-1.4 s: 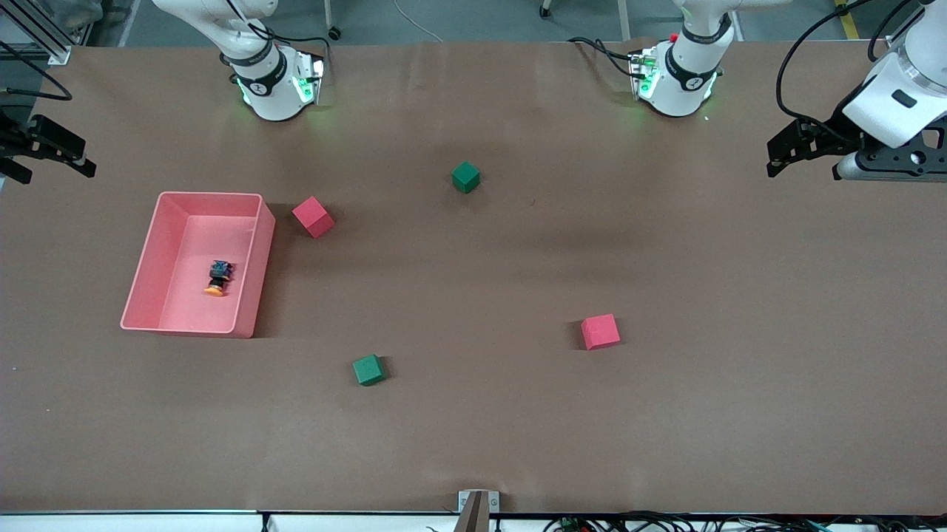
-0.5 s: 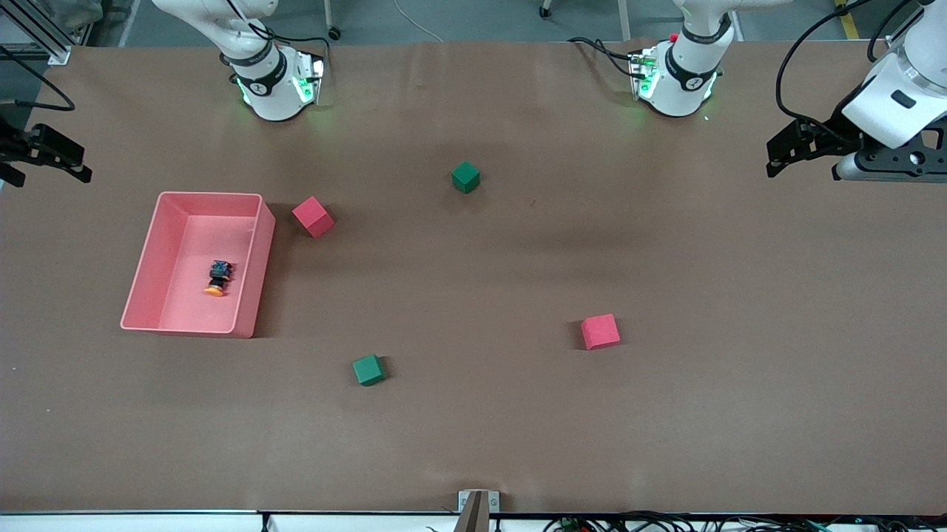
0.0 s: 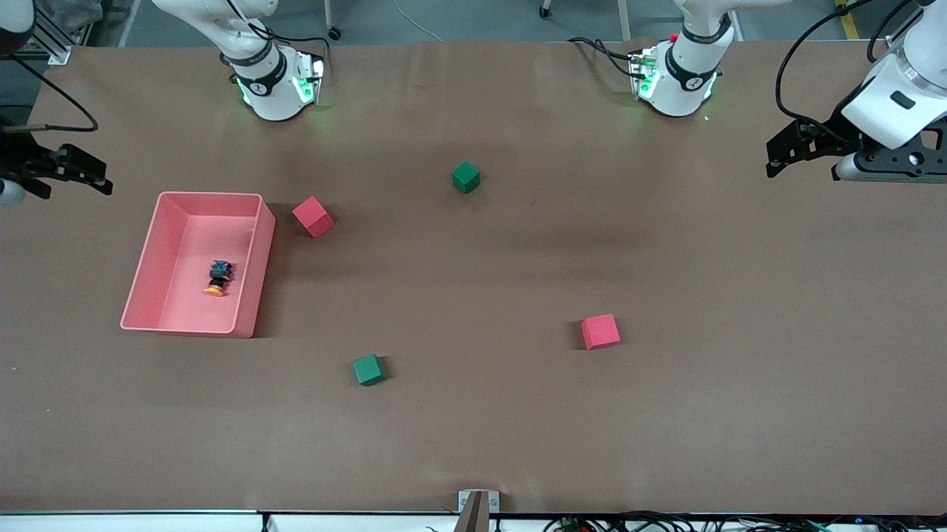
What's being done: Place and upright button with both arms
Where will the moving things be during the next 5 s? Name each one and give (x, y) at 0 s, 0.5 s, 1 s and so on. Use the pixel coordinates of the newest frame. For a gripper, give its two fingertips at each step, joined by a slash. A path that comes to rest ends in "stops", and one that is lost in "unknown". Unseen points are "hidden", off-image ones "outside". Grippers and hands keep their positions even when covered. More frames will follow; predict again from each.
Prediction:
black push button with orange cap: (219, 278) (219, 278) (219, 278) (219, 278) (219, 278) (218, 278) (216, 279) (210, 283) (188, 289) (227, 291) (324, 291)
robot's right gripper: (52, 194)/(109, 190) (87, 218)/(139, 215) (144, 244)/(188, 241) (170, 263)/(210, 261) (185, 270)/(221, 268) (198, 272)/(230, 273) (206, 274)/(226, 274) (206, 276)/(222, 275) (183, 282)/(200, 280) (190, 290)/(209, 289) (310, 286)/(330, 285)

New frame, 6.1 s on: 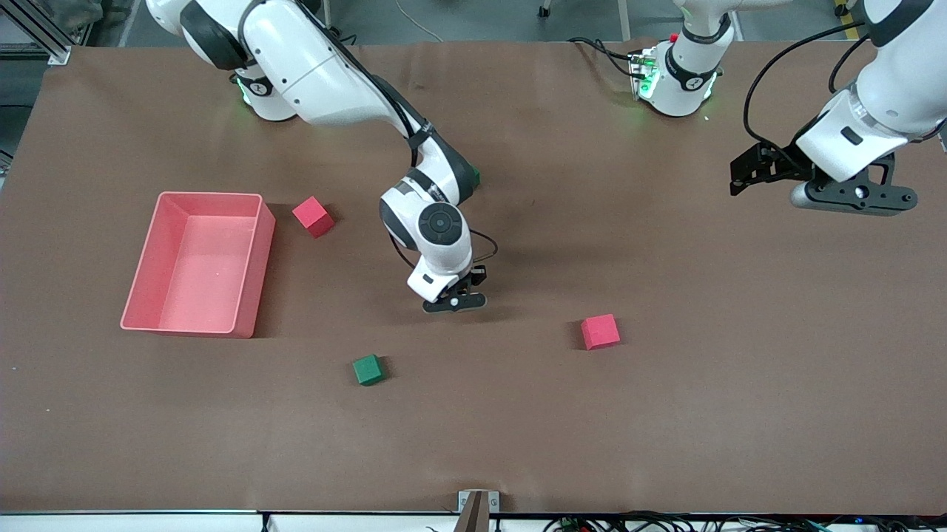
robot's left gripper: (733, 192)/(790, 198) (718, 212)/(772, 219) (700, 235)/(752, 242) (614, 285)/(660, 292) (527, 296)/(570, 302) (488, 303)/(529, 304) (458, 301)/(498, 297) (444, 300)/(483, 297) (442, 298)/(479, 296) (451, 300)/(470, 299) (456, 297)/(470, 295)
robot's right gripper: (448, 288)/(465, 287) (446, 290)/(472, 287) (391, 300)/(436, 300) (253, 281)/(305, 282) (133, 229)/(194, 228) (62, 206)/(125, 202) (67, 202)/(127, 198) (73, 202)/(131, 197) (80, 205)/(137, 199) (78, 207)/(135, 202) (66, 211)/(123, 207)

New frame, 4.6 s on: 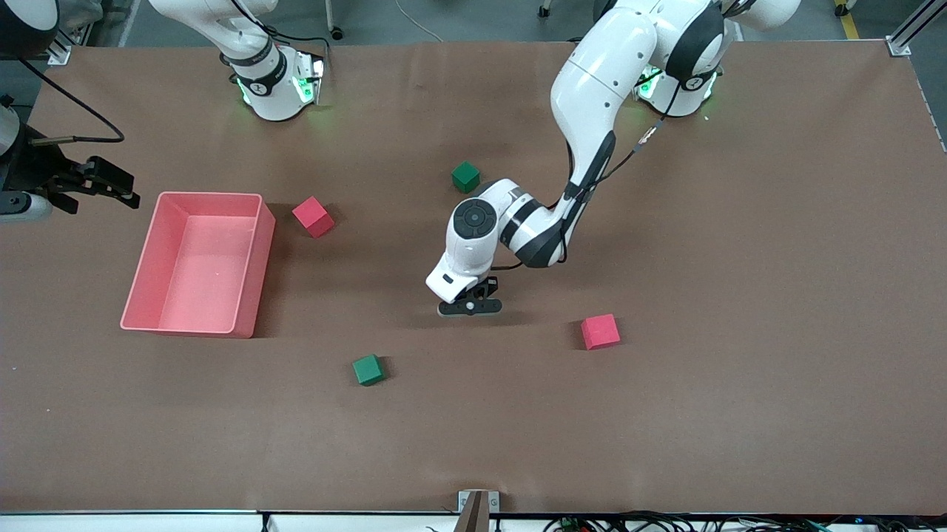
black push button with orange cap: hidden hidden hidden hidden hidden hidden (762, 287) (771, 288) (792, 288) stops
robot's left gripper: (452, 300)/(469, 299) (456, 295)/(471, 293) (503, 281)/(519, 276) (588, 284)/(603, 275) (694, 274)/(707, 262) (740, 278)/(750, 264) (758, 292)/(762, 277) (779, 295)/(780, 280) (800, 294)/(800, 279) (818, 293)/(817, 279) (809, 294)/(809, 280)
robot's right gripper: (78, 208)/(135, 203) (64, 211)/(122, 207) (60, 211)/(119, 207) (55, 211)/(115, 207) (53, 211)/(113, 207) (49, 211)/(109, 207) (48, 211)/(108, 207) (46, 209)/(106, 206) (46, 208)/(106, 204) (40, 202)/(100, 199) (31, 201)/(91, 199)

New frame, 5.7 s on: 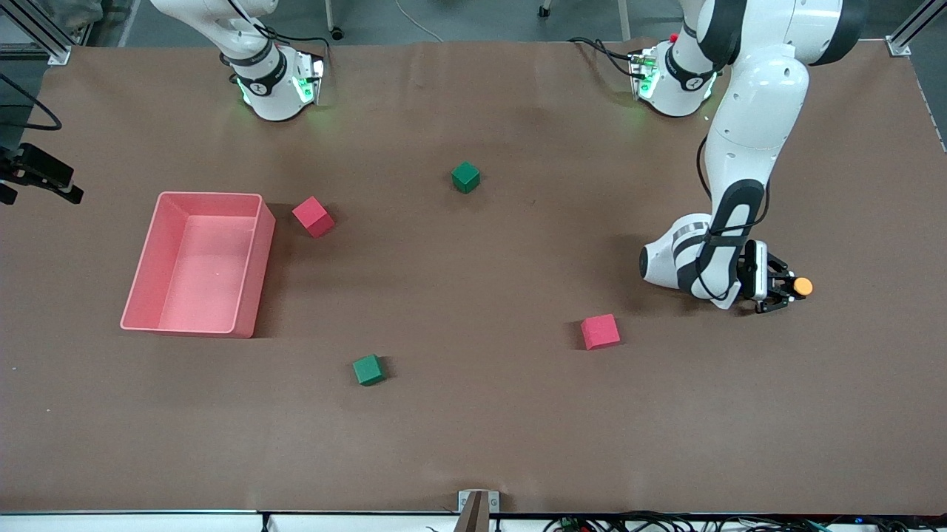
robot's left gripper: (803, 296)/(803, 282) (802, 297)/(802, 281) (794, 306)/(794, 268) (797, 305)/(798, 267) (812, 303)/(812, 263) (830, 301)/(832, 259) (825, 306)/(842, 261) (797, 307)/(831, 269) (759, 290)/(803, 263) (744, 271)/(790, 250) (751, 254)/(802, 241)

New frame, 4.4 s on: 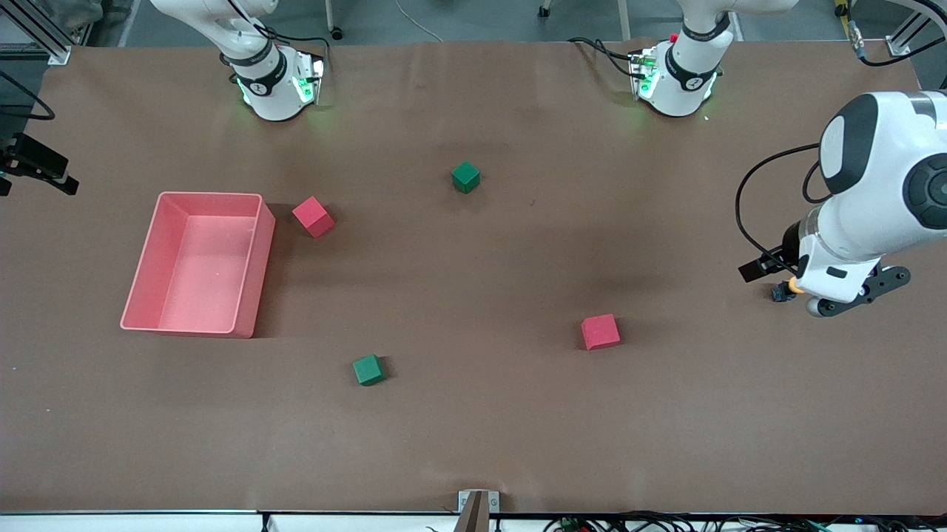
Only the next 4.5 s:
robot's left gripper: (748, 273)/(795, 251) (746, 260)/(795, 244) (763, 233)/(818, 228) (769, 216)/(827, 213) (784, 200)/(844, 199) (792, 185)/(851, 185) (788, 174)/(847, 175) (786, 176)/(846, 180) (786, 191)/(845, 194) (790, 198)/(850, 201)

